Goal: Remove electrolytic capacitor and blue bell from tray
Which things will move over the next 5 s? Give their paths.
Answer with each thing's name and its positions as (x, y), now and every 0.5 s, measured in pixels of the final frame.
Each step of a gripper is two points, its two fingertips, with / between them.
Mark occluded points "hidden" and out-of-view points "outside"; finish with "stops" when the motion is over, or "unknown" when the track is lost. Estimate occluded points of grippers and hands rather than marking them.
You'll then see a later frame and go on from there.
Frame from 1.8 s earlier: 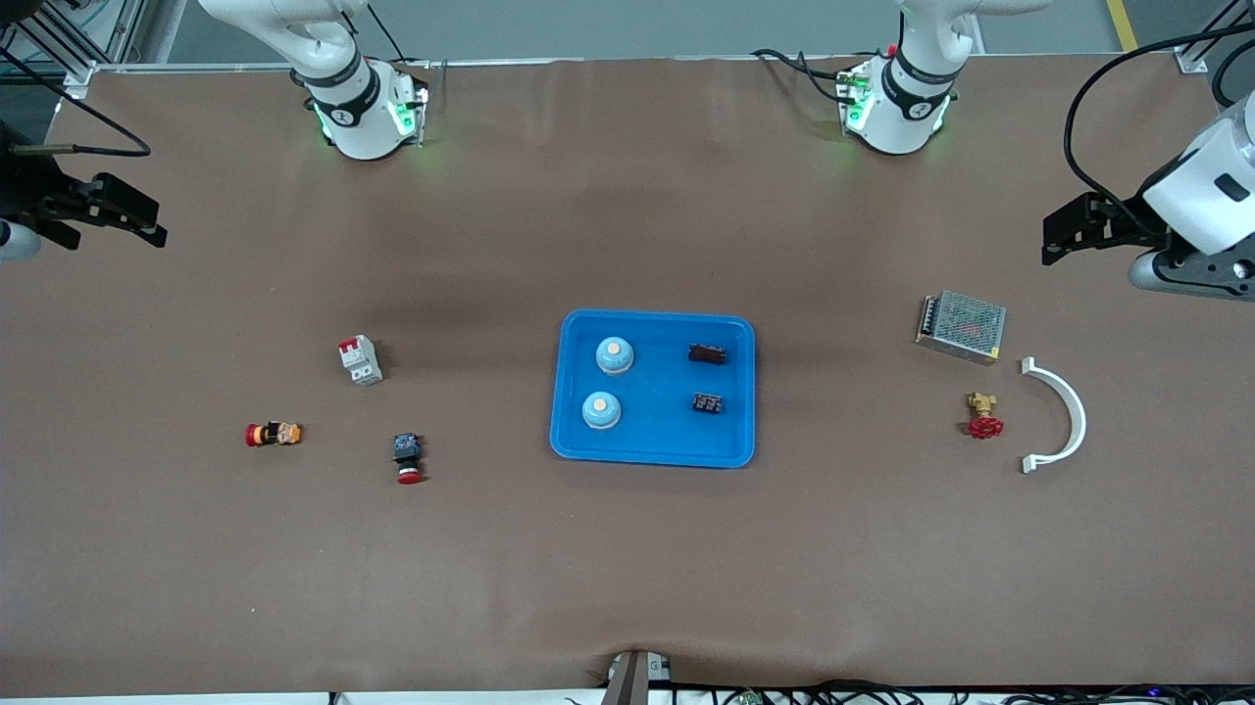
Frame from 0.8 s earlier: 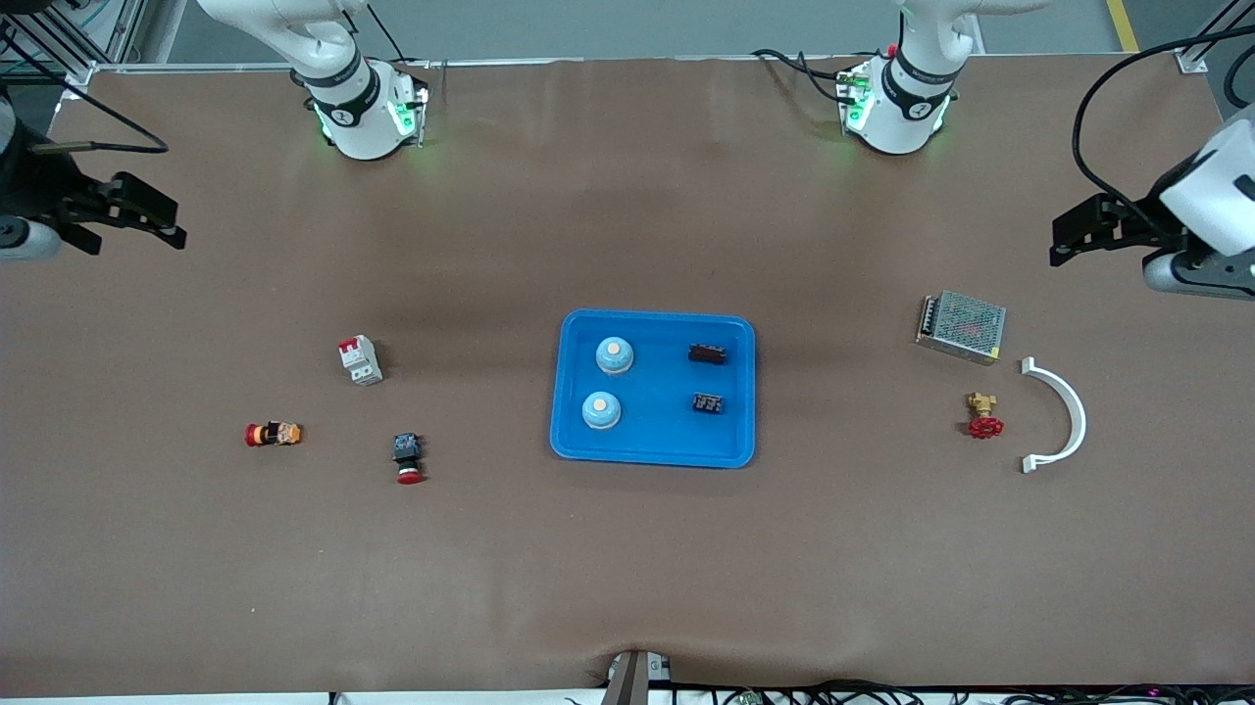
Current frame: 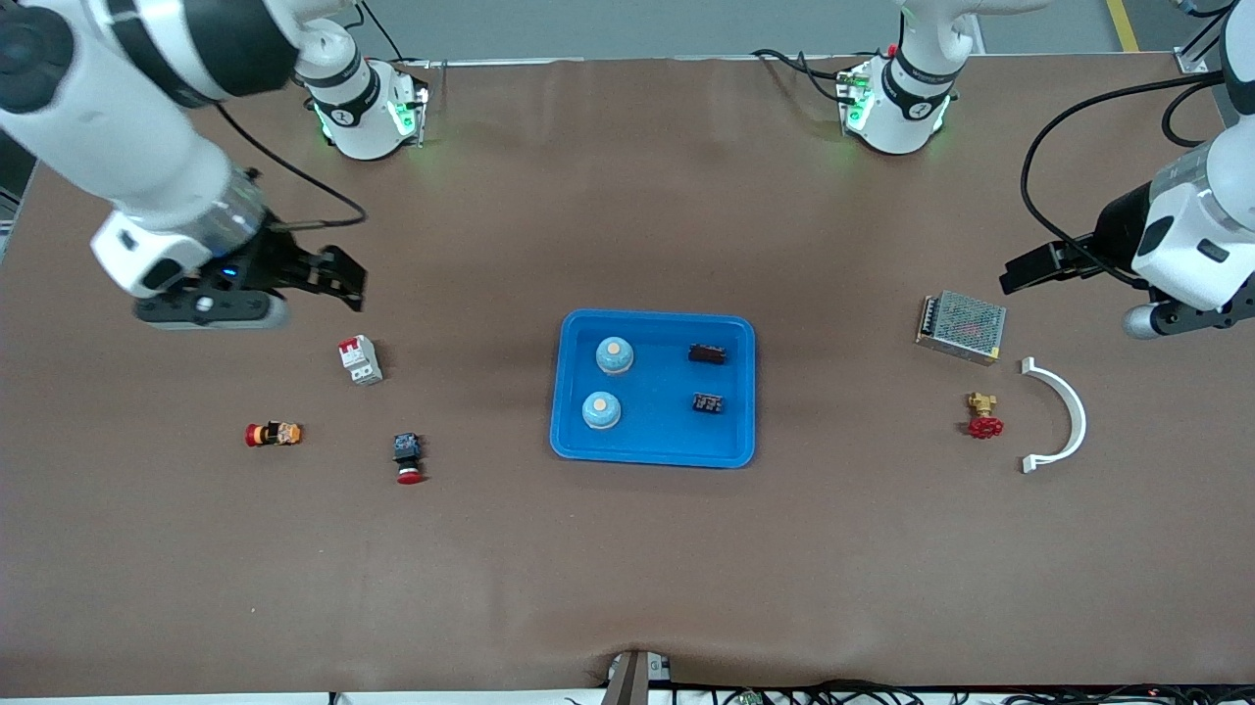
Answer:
robot's left gripper: (1006, 287)/(1076, 272) (973, 316)/(1035, 295) (892, 351)/(941, 314) (850, 367)/(889, 326) (809, 383)/(838, 336) (763, 397)/(783, 347) (744, 417)/(758, 366) (733, 438)/(744, 386) (722, 443)/(733, 391) (718, 449)/(728, 398) (702, 440)/(715, 391)
robot's right gripper: (286, 306)/(358, 304) (397, 338)/(464, 340) (482, 348)/(544, 349) (543, 349)/(600, 347) (568, 358)/(622, 355) (587, 353)/(639, 347) stops

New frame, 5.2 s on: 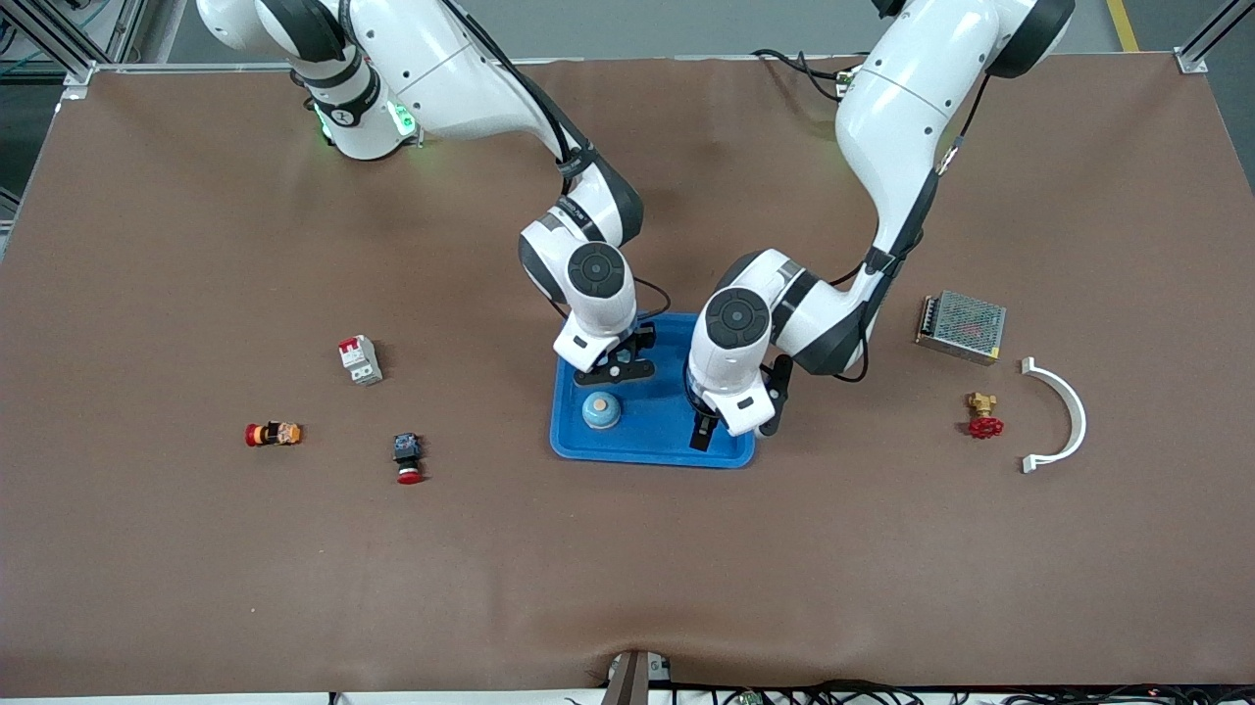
blue bell: hidden hidden hidden (463, 354) (407, 362) (334, 372) (261, 381) (256, 383) (256, 380) (258, 375) (271, 373)
robot's left gripper: (701, 439)/(714, 390) (710, 435)/(720, 386) (706, 426)/(717, 378) (705, 424)/(716, 376) (708, 424)/(719, 376) (705, 422)/(717, 375) (704, 411)/(709, 383) (705, 409)/(709, 392) (716, 413)/(725, 397) (751, 395)/(765, 380) (805, 387)/(823, 375)
robot's right gripper: (596, 355)/(634, 349) (598, 356)/(633, 352) (578, 348)/(617, 343) (466, 352)/(510, 340) (344, 364)/(387, 345) (261, 377)/(302, 352) (234, 389)/(271, 362) (227, 394)/(262, 367) (236, 388)/(268, 363) (236, 383)/(267, 359) (249, 382)/(280, 358)

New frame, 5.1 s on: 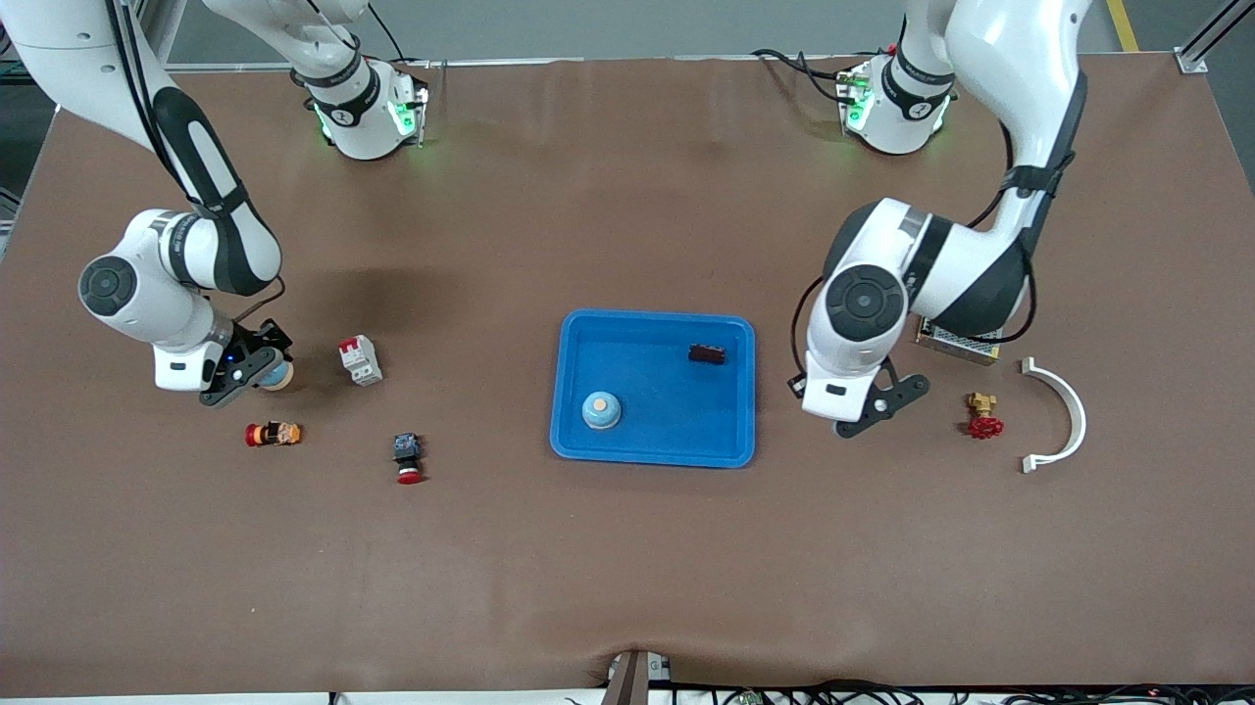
robot's left gripper: (821, 384)/(839, 373) (859, 370)/(880, 362) (870, 359)/(891, 355) (889, 350)/(910, 348) (877, 357)/(897, 356) (876, 355)/(895, 354) (868, 351)/(887, 349) stops
robot's right gripper: (254, 381)/(284, 358) (263, 380)/(293, 357) (268, 379)/(297, 356) (258, 383)/(299, 351) (202, 382)/(250, 349) (240, 379)/(305, 358) (346, 366)/(410, 361) (447, 365)/(507, 370) (504, 380)/(561, 391) (542, 396)/(597, 408) (560, 402)/(613, 413)

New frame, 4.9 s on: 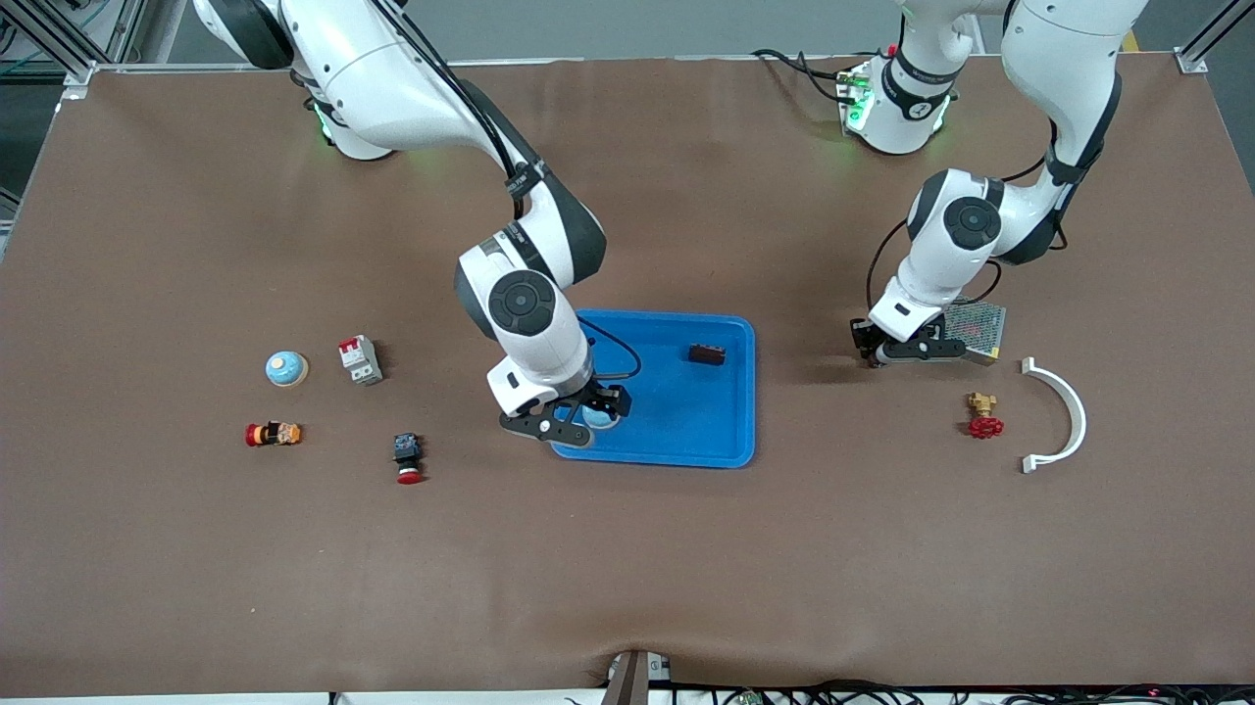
blue bell: (600, 409) (600, 409) (600, 409) (600, 409) (600, 409) (600, 409) (600, 409) (600, 409) (600, 409) (599, 410) (576, 420)
robot's left gripper: (865, 354)/(883, 354) (865, 355)/(883, 354) (865, 354)/(883, 354) (865, 356)/(883, 356) (856, 355)/(895, 354) (853, 356)/(901, 355) (851, 366)/(899, 360) (837, 378)/(882, 363) (820, 377)/(862, 357) (801, 381)/(836, 351) (780, 396)/(805, 357)
robot's right gripper: (559, 402)/(612, 413) (568, 396)/(621, 404) (573, 395)/(624, 402) (574, 397)/(625, 404) (577, 402)/(628, 408) (575, 404)/(626, 411) (575, 405)/(626, 411) (575, 406)/(625, 412) (583, 410)/(618, 414) (584, 410)/(619, 414) (558, 411)/(597, 415)

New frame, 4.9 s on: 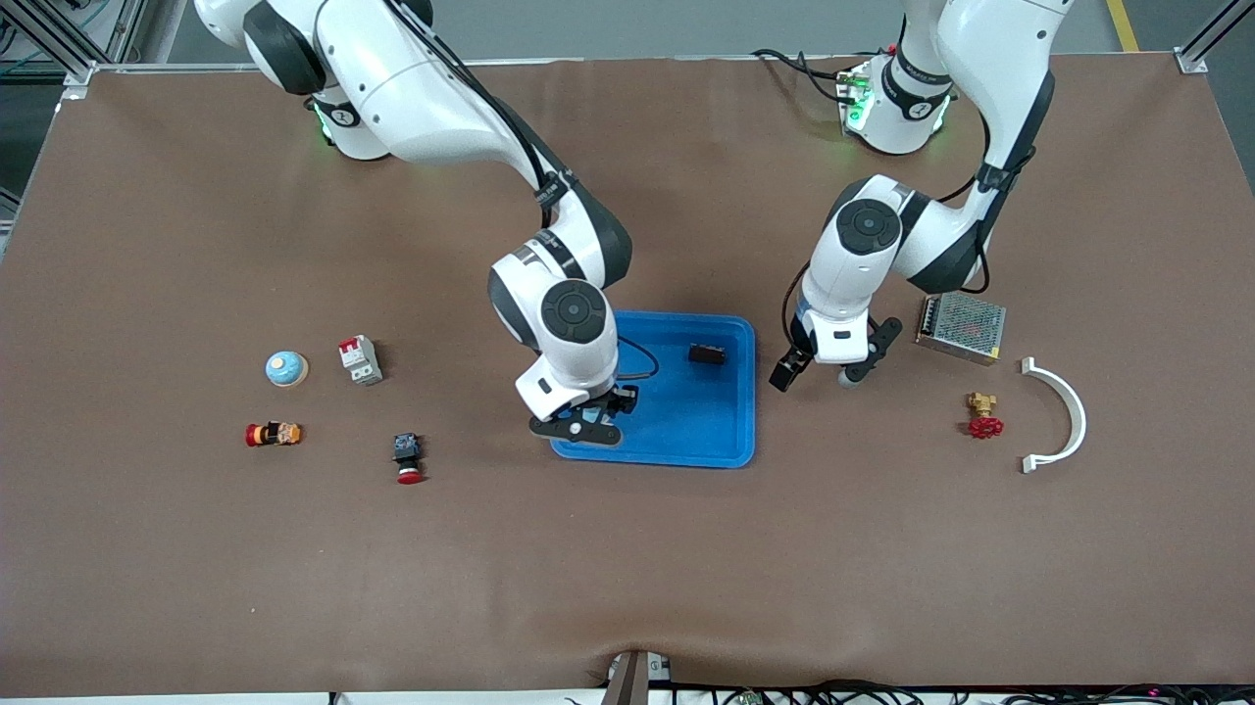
blue bell: (596, 411) (523, 443) (453, 466) (386, 488) (337, 498) (317, 503) (314, 507) stops
robot's left gripper: (782, 388)/(812, 352) (759, 414)/(777, 370) (745, 412)/(758, 366) (731, 394)/(744, 348) (720, 394)/(728, 347) (718, 399)/(722, 351) (708, 390)/(711, 343) (708, 388)/(711, 341) (704, 384)/(707, 337) stops
robot's right gripper: (573, 406)/(610, 411) (502, 436)/(544, 436) (416, 472)/(458, 463) (364, 492)/(404, 474) (315, 504)/(354, 481) (296, 513)/(331, 487) (291, 520)/(324, 493) stops

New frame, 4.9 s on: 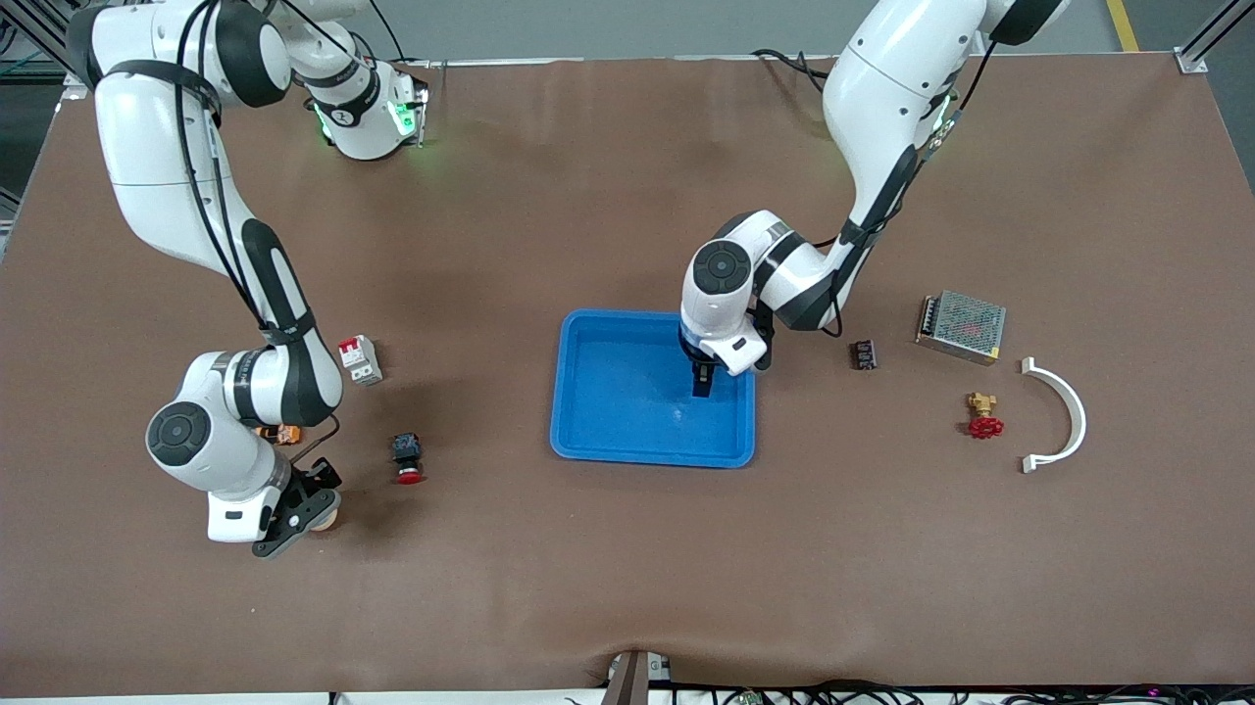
robot's left gripper: (700, 387)/(703, 340) (693, 384)/(697, 338) (700, 385)/(704, 339) (701, 382)/(704, 341) (702, 373)/(704, 356) (705, 372)/(708, 354) (716, 369)/(722, 352) (750, 374)/(761, 358) (784, 388)/(798, 374) (813, 399)/(829, 387) (858, 404)/(878, 397)
robot's right gripper: (298, 525)/(330, 499) (302, 527)/(334, 502) (301, 530)/(338, 500) (292, 533)/(339, 496) (264, 509)/(321, 479) (230, 464)/(300, 441) (162, 388)/(239, 371) (147, 313)/(223, 303) (120, 284)/(194, 278) (117, 280)/(192, 276) (112, 276)/(188, 275)

